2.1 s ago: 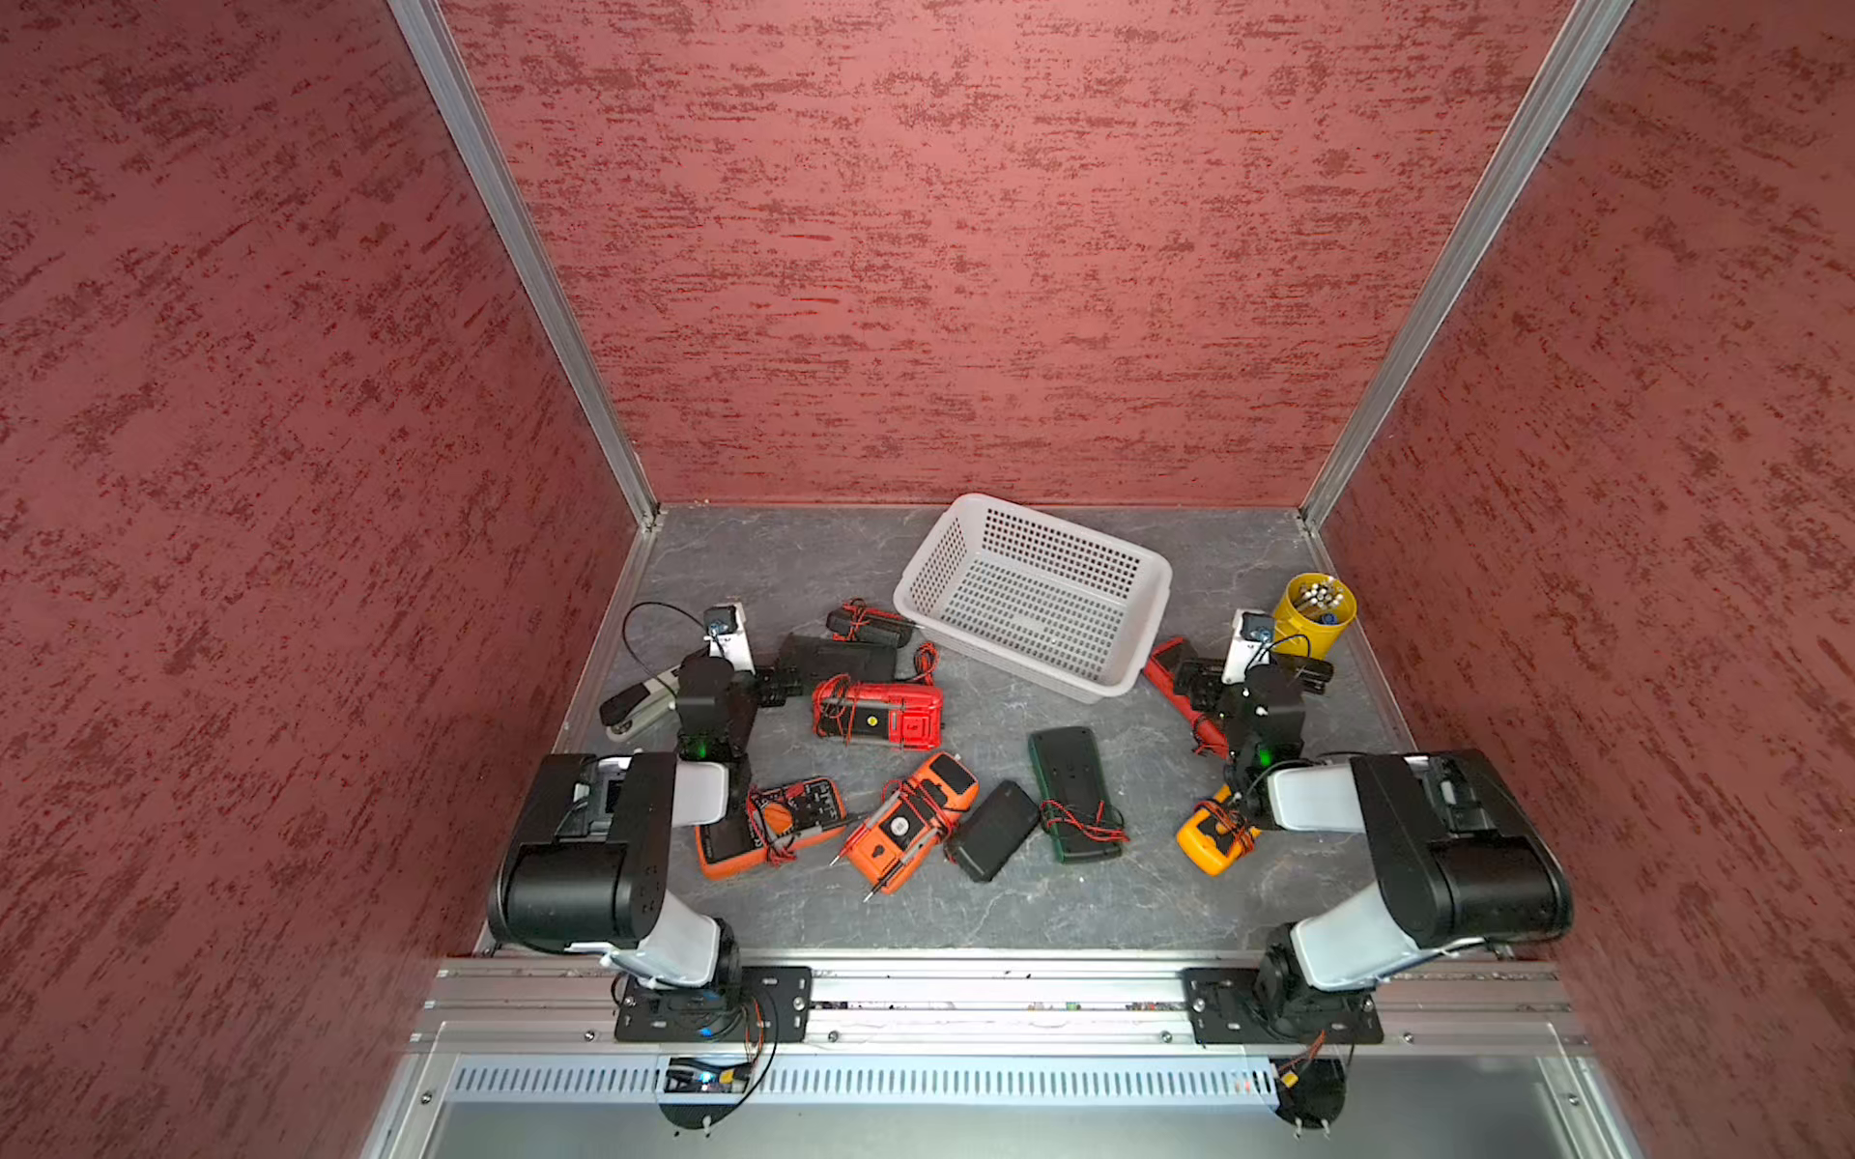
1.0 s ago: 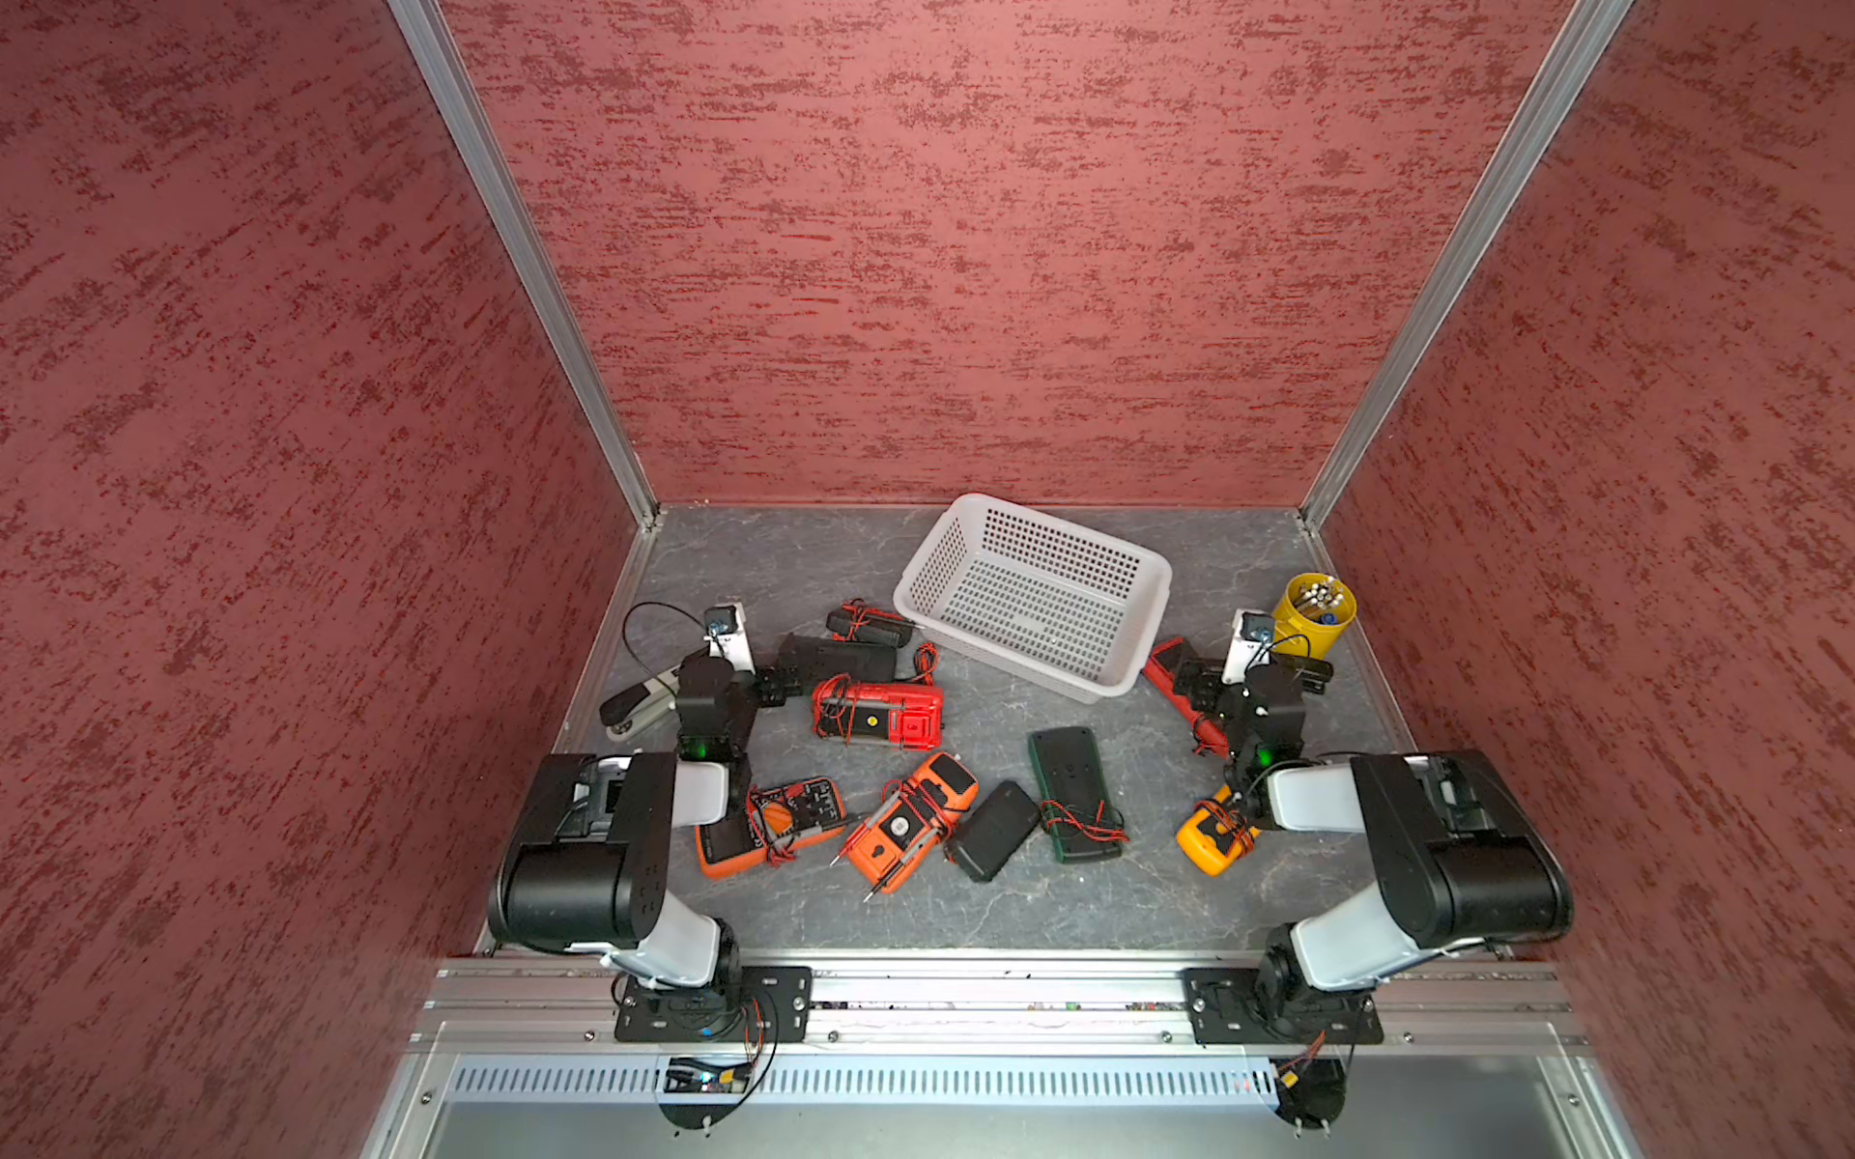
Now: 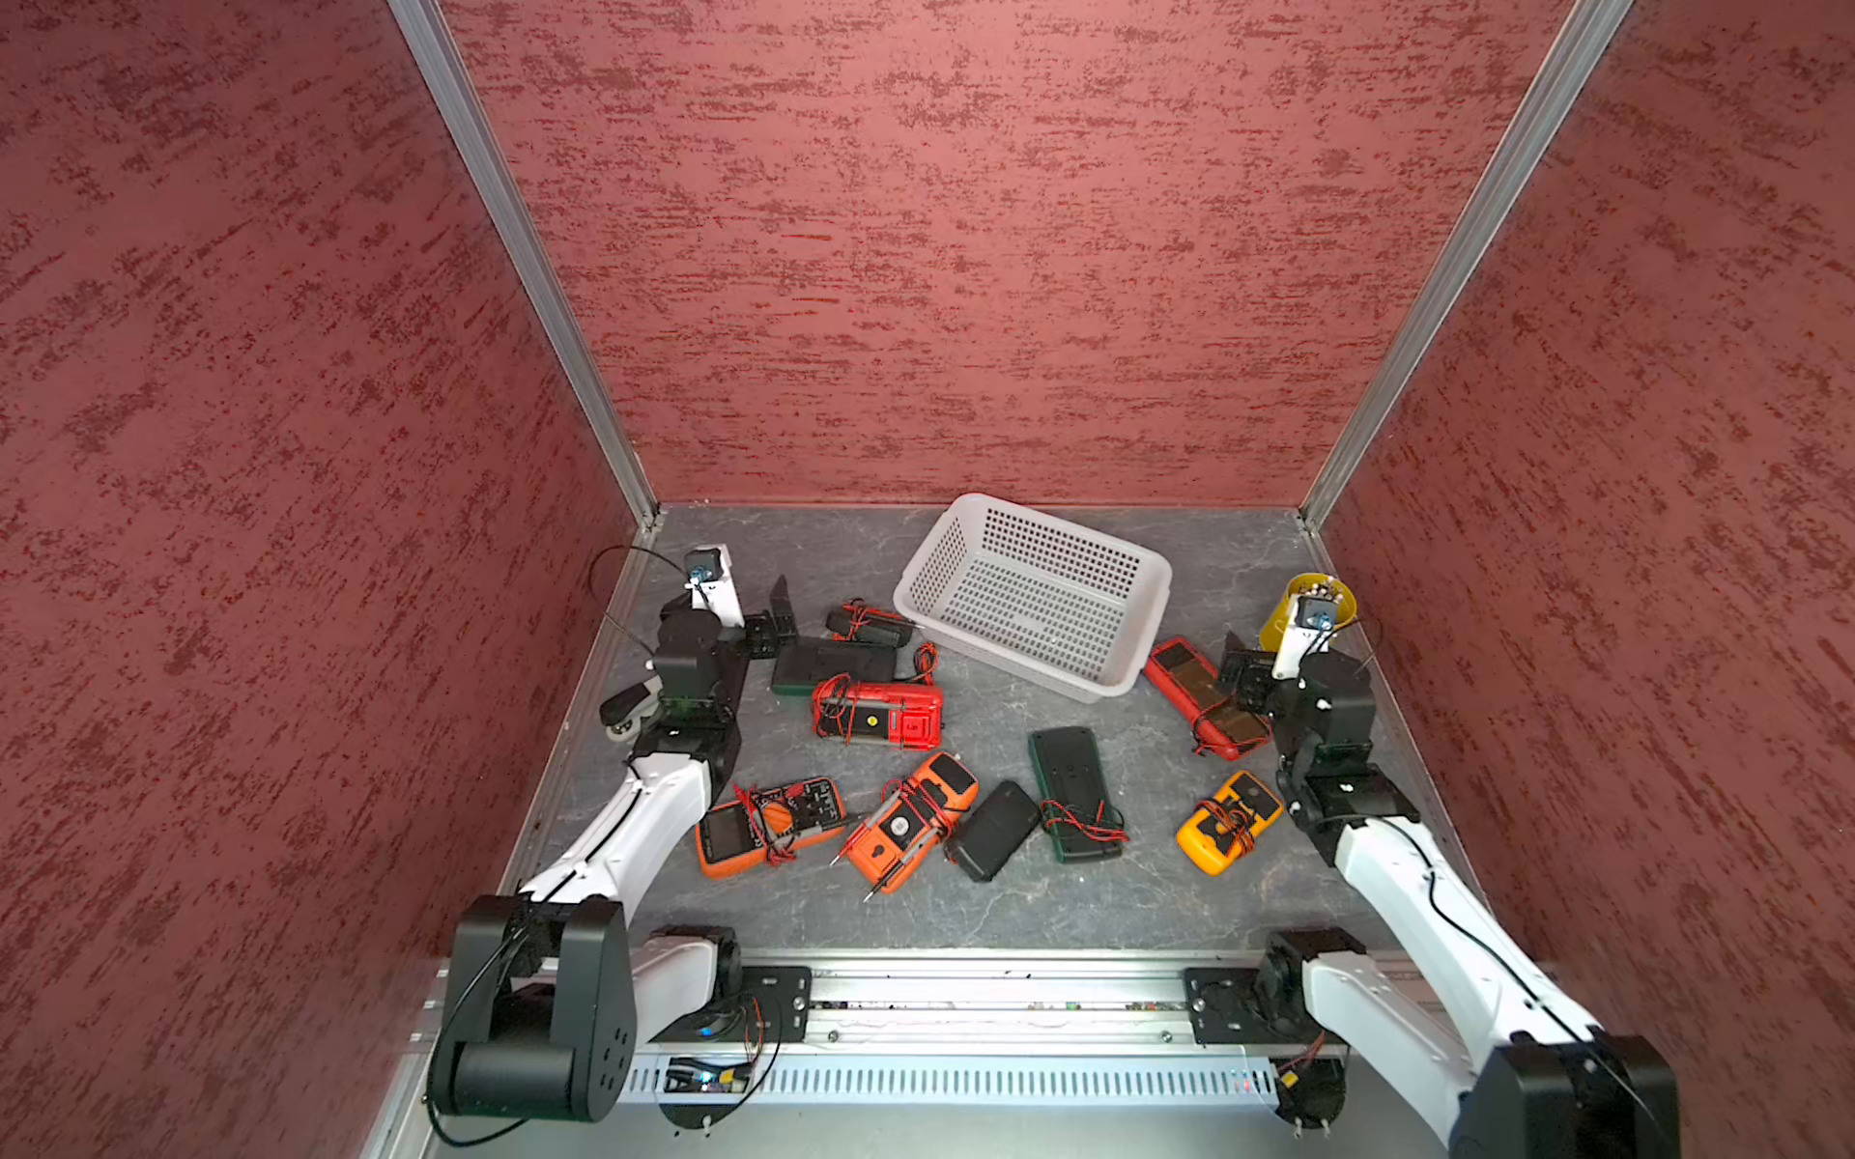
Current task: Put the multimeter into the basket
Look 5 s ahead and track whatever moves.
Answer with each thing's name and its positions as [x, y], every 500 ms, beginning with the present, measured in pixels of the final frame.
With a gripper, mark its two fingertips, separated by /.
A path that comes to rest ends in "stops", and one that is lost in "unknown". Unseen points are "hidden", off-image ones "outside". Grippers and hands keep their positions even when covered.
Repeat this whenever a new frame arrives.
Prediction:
robot's left gripper: [708, 586]/[783, 580] [733, 555]/[802, 542] [731, 565]/[799, 548] [729, 568]/[797, 550] [728, 568]/[795, 549] [727, 568]/[795, 549] [720, 568]/[787, 548] [716, 569]/[784, 547] [717, 562]/[784, 539] [721, 561]/[787, 540] [754, 550]/[818, 535]
robot's right gripper: [1229, 635]/[1309, 646] [1200, 677]/[1276, 680] [1171, 690]/[1238, 680] [1174, 688]/[1236, 676] [1169, 692]/[1228, 680] [1175, 676]/[1237, 676] [1171, 678]/[1234, 677] [1168, 682]/[1230, 678] [1162, 674]/[1223, 672] [1160, 647]/[1223, 650] [1182, 647]/[1249, 657]

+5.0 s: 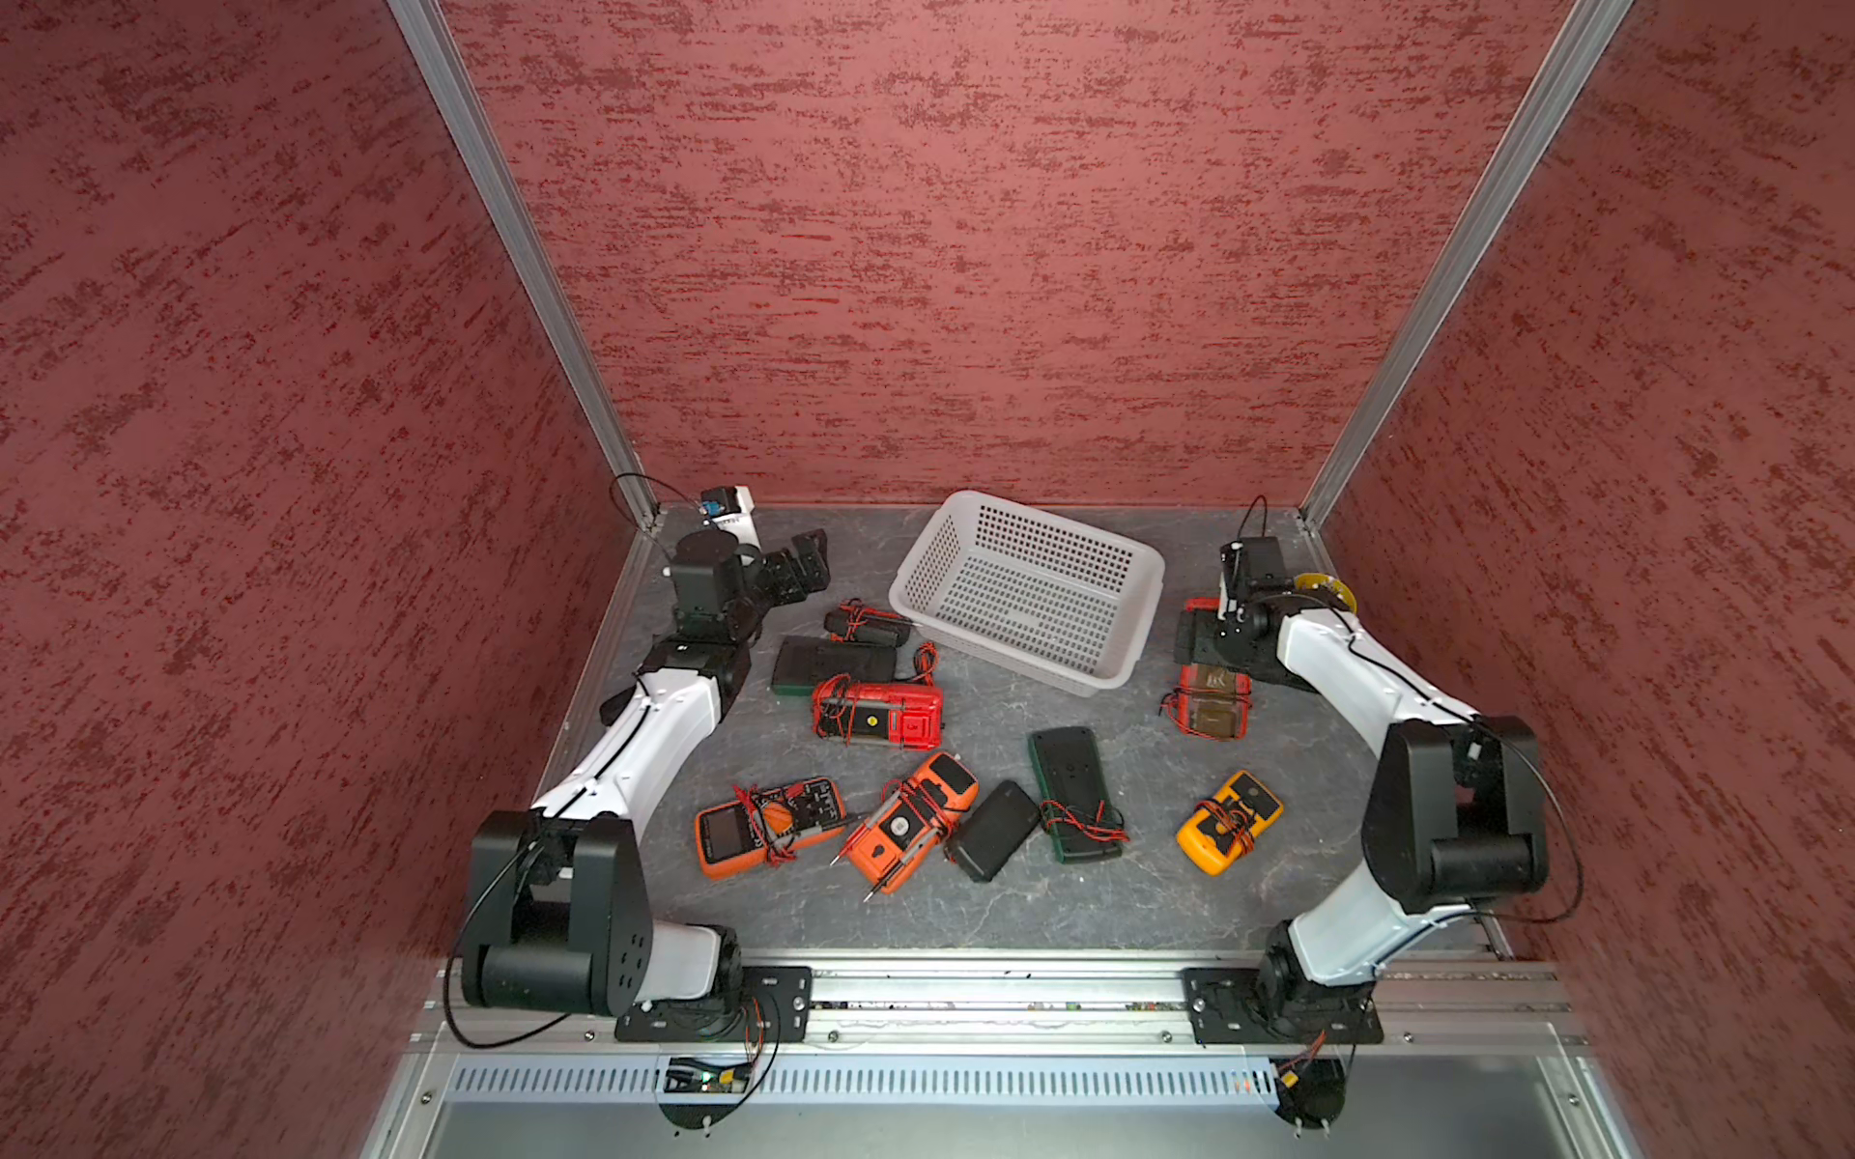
red multimeter with dark face: [1214, 669] [1226, 672] [1238, 661] [1211, 629] [1174, 602] [1114, 580] [1008, 548] [992, 548] [985, 563] [980, 581] [977, 588]
robot's left gripper: [761, 549]/[824, 535] [958, 572]/[1010, 600] [1102, 620]/[1134, 669] [1139, 604]/[1169, 657] [1131, 604]/[1161, 647] [1111, 600]/[1127, 618] [967, 564]/[989, 577] [957, 559]/[976, 575] [955, 569]/[973, 585] [941, 582]/[964, 605] [953, 582]/[1001, 620]
robot's right gripper: [1184, 647]/[1251, 657] [1199, 648]/[1267, 663] [1211, 638]/[1282, 656] [1192, 599]/[1253, 626] [1148, 573]/[1196, 602] [1114, 555]/[1161, 580] [1139, 513]/[1195, 544] [1150, 522]/[1210, 554] [1155, 526]/[1217, 557] stops

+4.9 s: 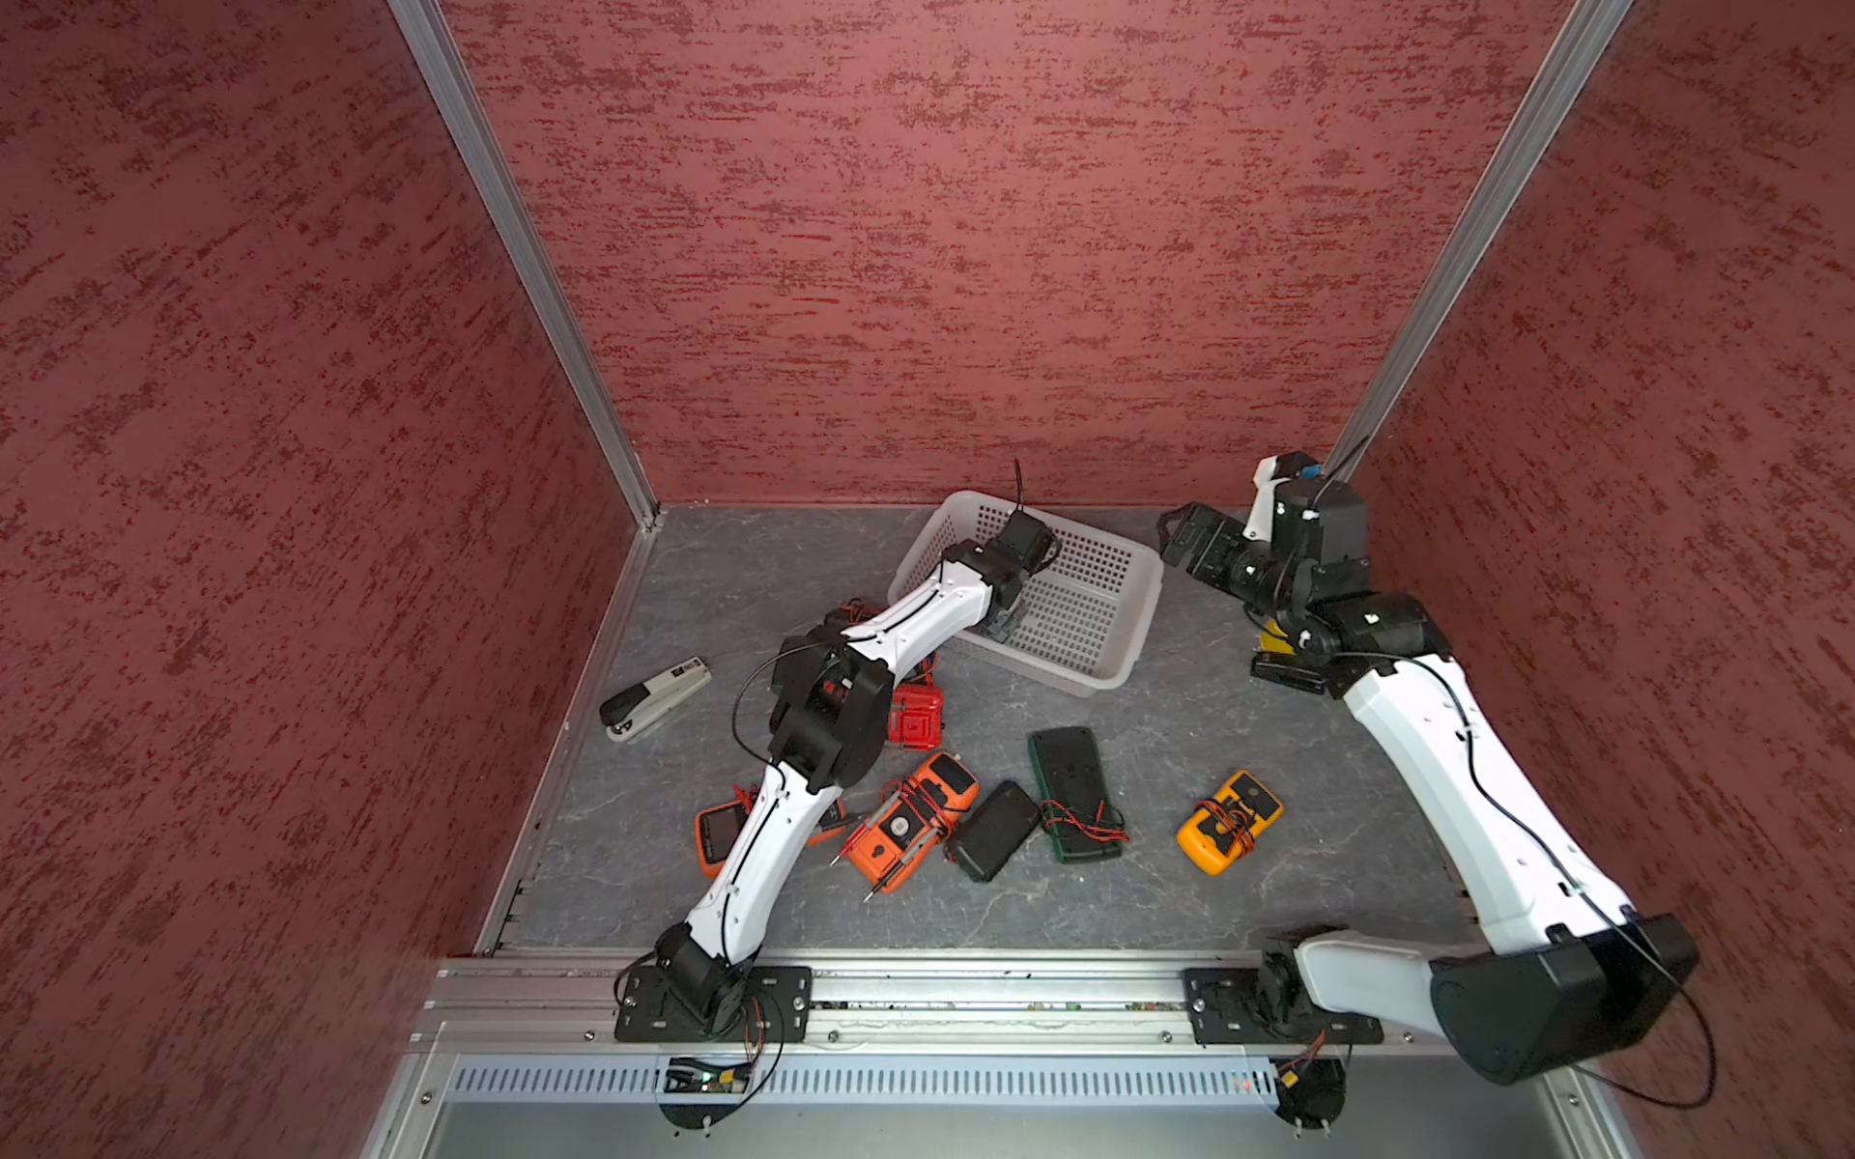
dark green multimeter with red leads: [1075, 794] [1075, 794] [1075, 794] [1075, 794] [1079, 793] [1081, 792] [1075, 794] [1077, 792] [1074, 767] [1041, 677] [1025, 597]
robot's left gripper: [946, 575]/[993, 615] [956, 580]/[1019, 604] [859, 605]/[930, 600] [786, 615]/[855, 591] [783, 618]/[848, 588] [783, 618]/[846, 588] [783, 621]/[846, 589] [781, 621]/[844, 589] [780, 621]/[843, 590] [773, 616]/[836, 584] [773, 592]/[837, 563]
robot's right gripper: [1162, 520]/[1226, 551] [1164, 535]/[1232, 566] [1094, 674]/[1173, 681] [1047, 787]/[1123, 780] [1032, 785]/[1104, 782] [1037, 781]/[1108, 777] [1032, 773]/[1103, 767] [1043, 791]/[1105, 787] [1039, 774]/[1100, 763] [1002, 716]/[1062, 696] [997, 566]/[1059, 578]

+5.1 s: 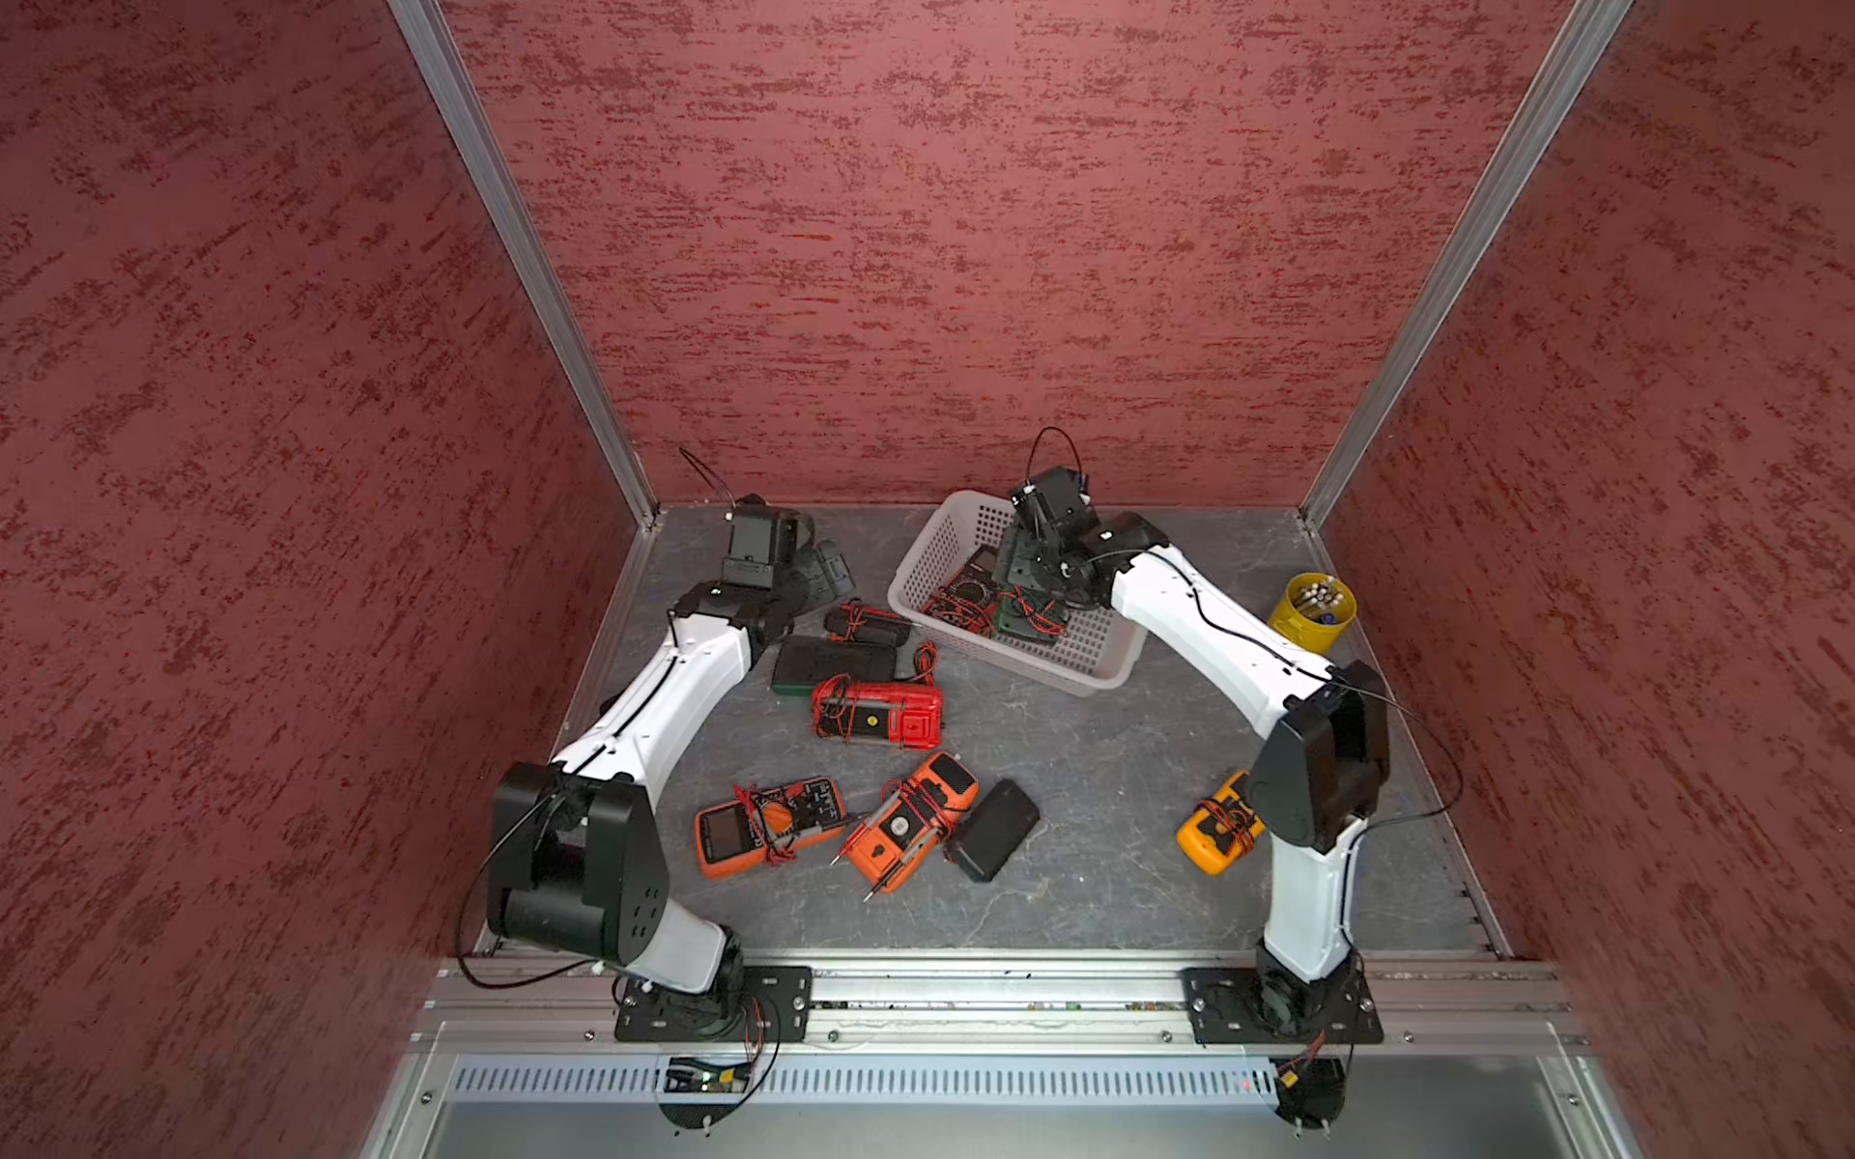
robot's left gripper: [775, 592]/[839, 564] [789, 587]/[851, 562] [789, 589]/[850, 563] [779, 588]/[840, 562] [754, 603]/[810, 567] [744, 652]/[791, 604] [740, 669]/[783, 617] stops
robot's right gripper: [1011, 558]/[1070, 575] [1024, 553]/[1075, 577] [1023, 587]/[1071, 613] [1016, 594]/[1069, 624] [1012, 583]/[1070, 606] [967, 556]/[1033, 555] [857, 680]/[894, 631] [854, 718]/[879, 672] [863, 724]/[886, 683] [865, 729]/[883, 696] [864, 730]/[877, 704]

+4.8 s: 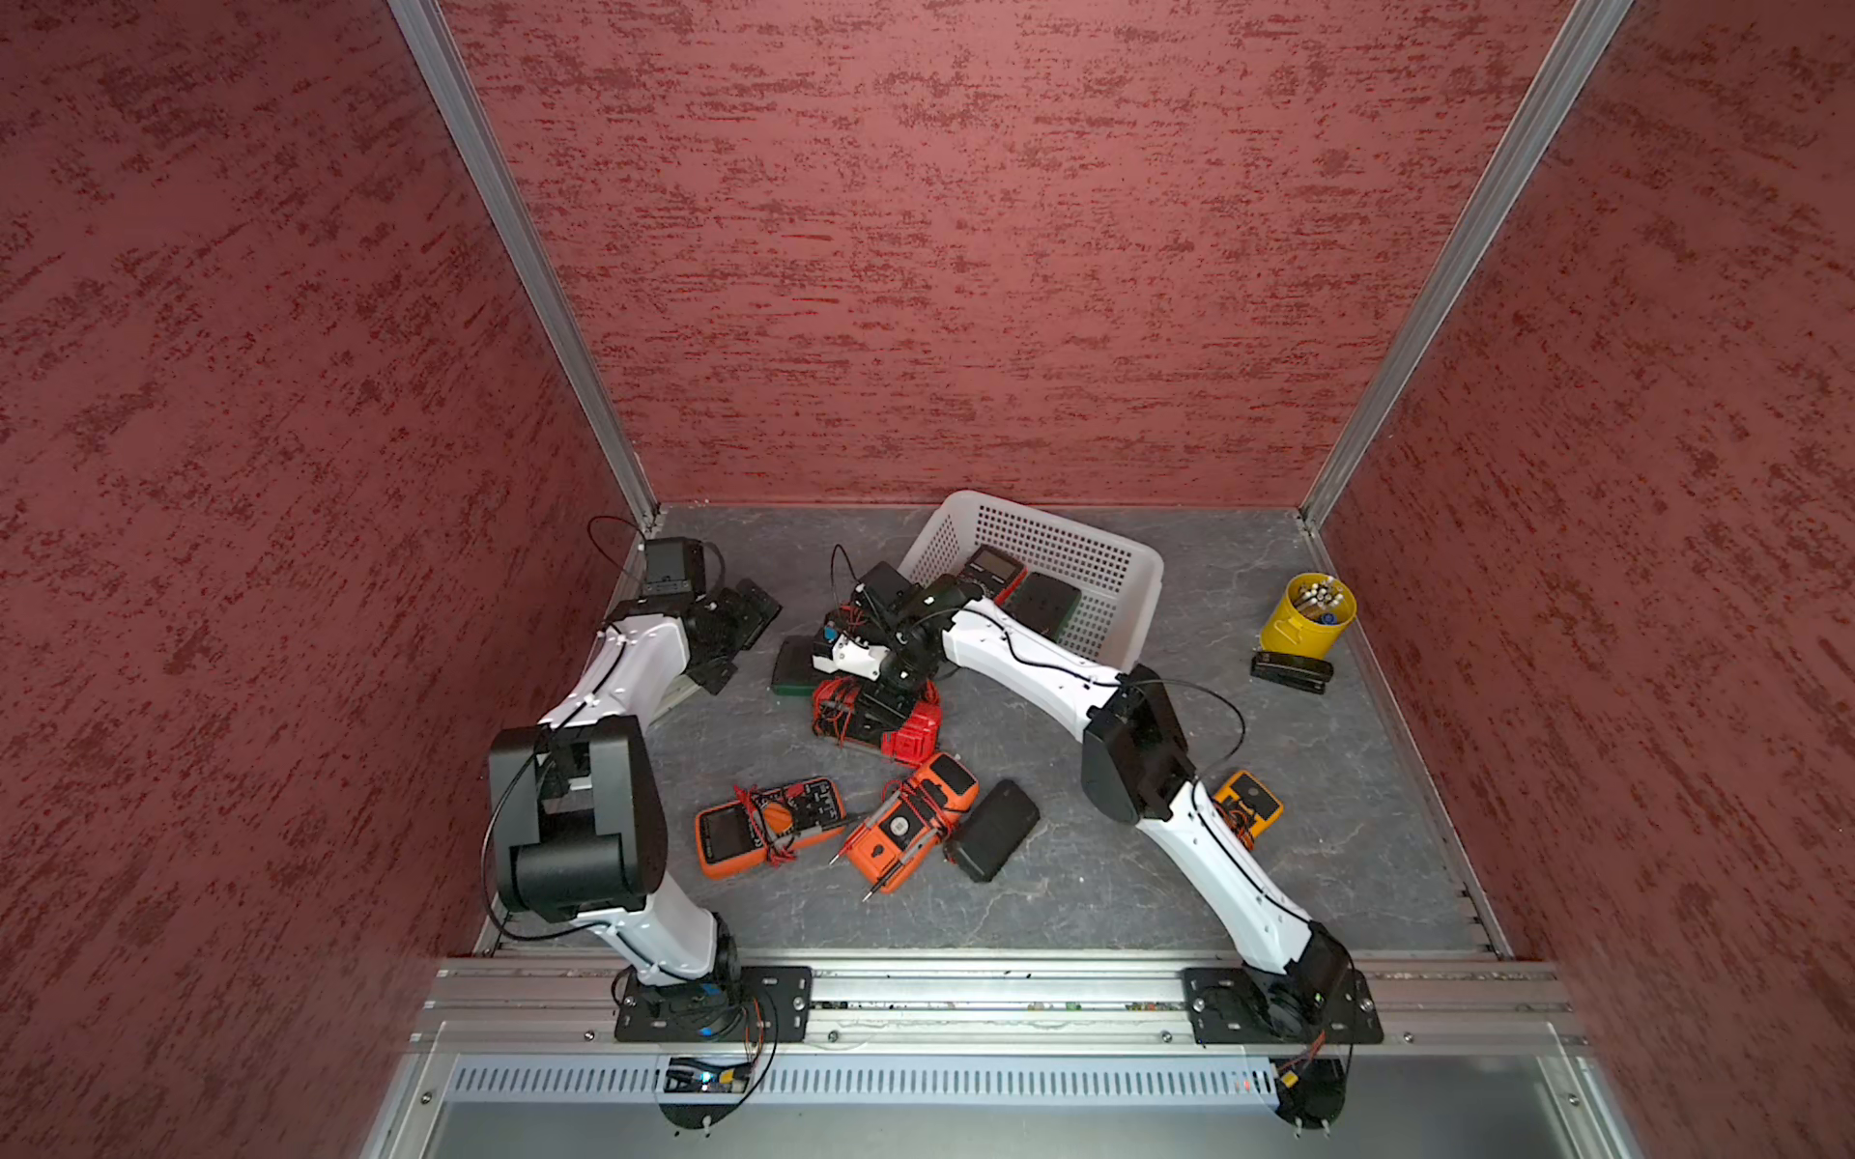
bright red multimeter: [875, 719] [866, 685] [882, 627] [1020, 586] [1089, 570] [1036, 561] [983, 557] [972, 568] stops
robot's left gripper: [735, 665]/[776, 611] [732, 657]/[772, 603] [705, 608]/[747, 553] [753, 557]/[806, 515] [831, 543]/[884, 512] [869, 557]/[920, 527] [878, 568]/[928, 538] [889, 578]/[938, 548] [894, 582]/[943, 552] [895, 581]/[944, 552] [877, 584]/[926, 553]
robot's right gripper: [865, 730]/[878, 704] [857, 716]/[871, 689] [852, 628]/[876, 606] [1005, 563]/[1039, 565] [1094, 558]/[1123, 576] [1030, 538]/[1049, 559] [980, 526]/[998, 546] [972, 548]/[989, 569] [963, 548]/[979, 570] [959, 543]/[994, 577] [969, 530]/[1017, 565]

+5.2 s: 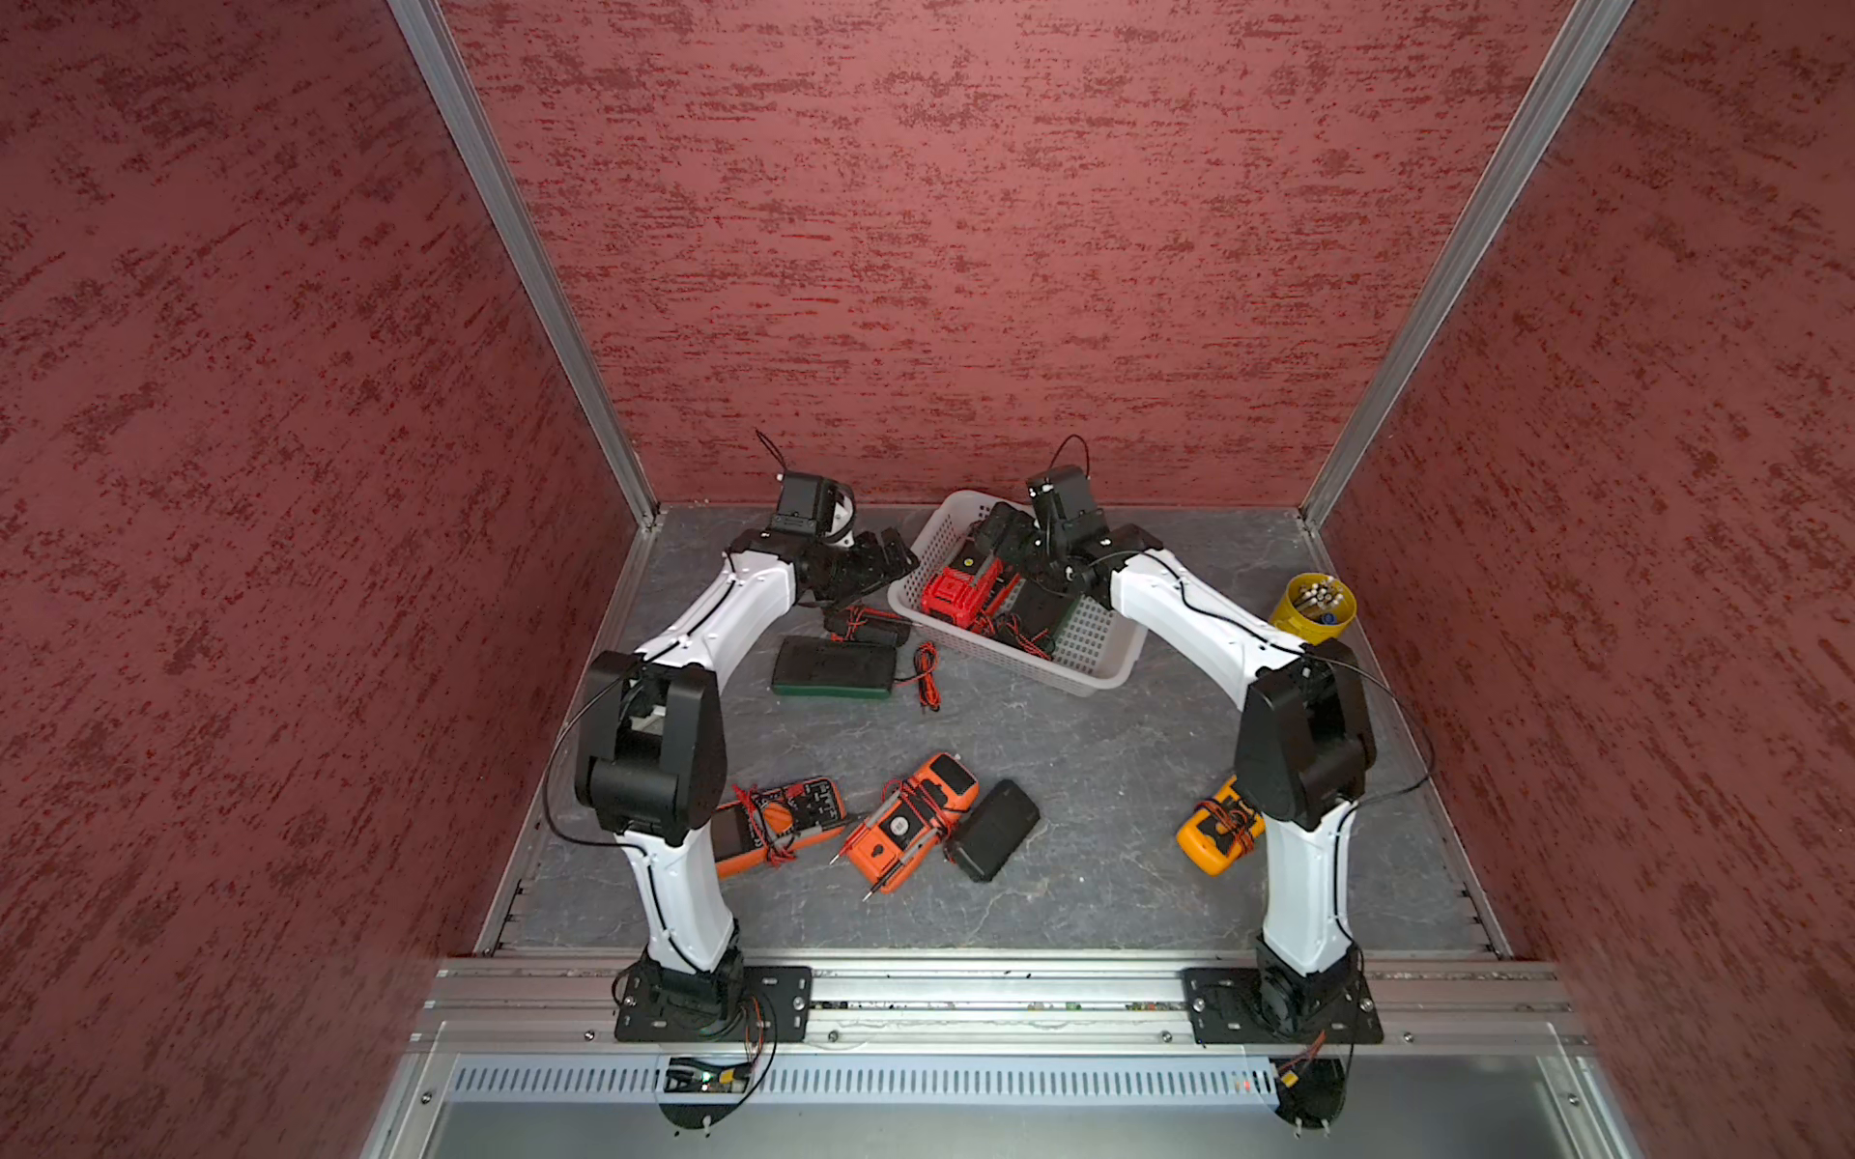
small black multimeter: [991, 829] [991, 829] [991, 829] [991, 829] [993, 829] [999, 831] [1027, 765] [1054, 653] [1070, 599] [1077, 619] [1084, 632]
robot's left gripper: [865, 591]/[918, 564] [922, 657]/[988, 659] [983, 765]/[1042, 800] [982, 805]/[1037, 854] [977, 816]/[1025, 861] [976, 826]/[1014, 864] [1003, 761]/[1050, 790] [1043, 617]/[1094, 627] [1054, 589]/[1101, 596] [1067, 619]/[1111, 630] [1074, 634]/[1117, 649]
robot's right gripper: [980, 530]/[1032, 563] [1088, 546]/[1151, 582] [1188, 571]/[1257, 612] [1192, 595]/[1262, 632] [1191, 608]/[1260, 647] [1189, 615]/[1257, 653] [1198, 613]/[1267, 651] [1220, 625]/[1289, 668] stops

